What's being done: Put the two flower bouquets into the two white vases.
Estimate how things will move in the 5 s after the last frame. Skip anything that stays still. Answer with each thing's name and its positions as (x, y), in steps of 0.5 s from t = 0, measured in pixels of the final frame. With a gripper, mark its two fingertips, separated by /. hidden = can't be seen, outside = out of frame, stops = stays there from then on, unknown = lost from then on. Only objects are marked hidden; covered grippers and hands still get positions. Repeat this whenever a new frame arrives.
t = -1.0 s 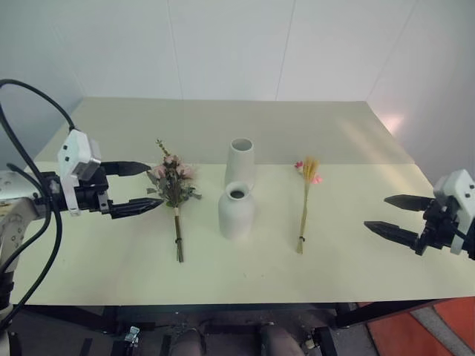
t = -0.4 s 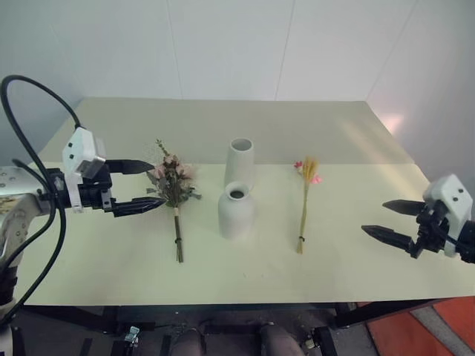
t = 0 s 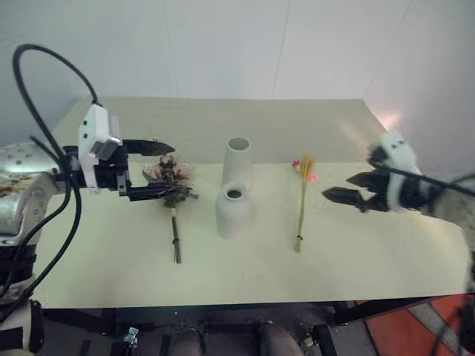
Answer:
yellow wheat bouquet with red flowers: (304, 197) (302, 196) (303, 196) (316, 105) (295, 46) (259, 41) (231, 83) (219, 105) (221, 105) (226, 105) (226, 105)
pink rose bouquet: (171, 191) (169, 191) (169, 191) (165, 191) (163, 191) (164, 191) (163, 191) (168, 190) (170, 189) (174, 190) (181, 165)
left gripper: (175, 150)/(179, 188) (186, 144)/(193, 182) (178, 145)/(190, 181) (161, 149)/(177, 182) (150, 151)/(168, 182) (151, 151)/(169, 182) (154, 158)/(170, 188) (153, 164)/(167, 192) (154, 191)/(172, 209) (177, 207)/(186, 216) (174, 189)/(178, 193)
right gripper: (346, 180)/(321, 193) (315, 191)/(297, 203) (305, 193)/(298, 199) (310, 121)/(306, 124) (288, 67)/(284, 69) (254, 61)/(249, 62) (229, 99)/(223, 101) (263, 123)/(241, 144) (306, 187)/(303, 220) (323, 202)/(325, 240) (325, 207)/(329, 246)

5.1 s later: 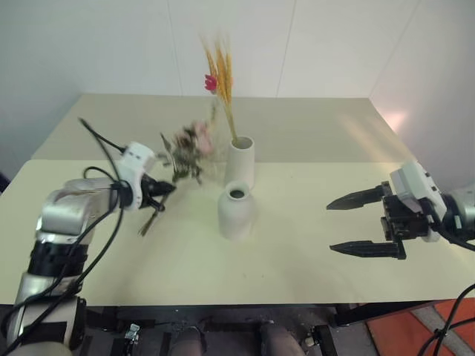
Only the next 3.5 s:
pink rose bouquet: (183, 160) (174, 59) (257, 58) (267, 72) (272, 93) (256, 120) (251, 132) (254, 133)
left gripper: (173, 185)/(176, 188) (179, 112)/(185, 115) (249, 108)/(257, 112) (253, 124)/(260, 128) (253, 147)/(261, 152) (234, 161)/(243, 175) (195, 172)/(209, 198) (164, 171)/(176, 201)
right gripper: (326, 208)/(330, 247) (324, 209)/(326, 248) (325, 209)/(326, 247) (328, 211)/(327, 249) (328, 211)/(327, 250) (330, 210)/(329, 249) (334, 210)/(333, 248) (348, 199)/(341, 234)

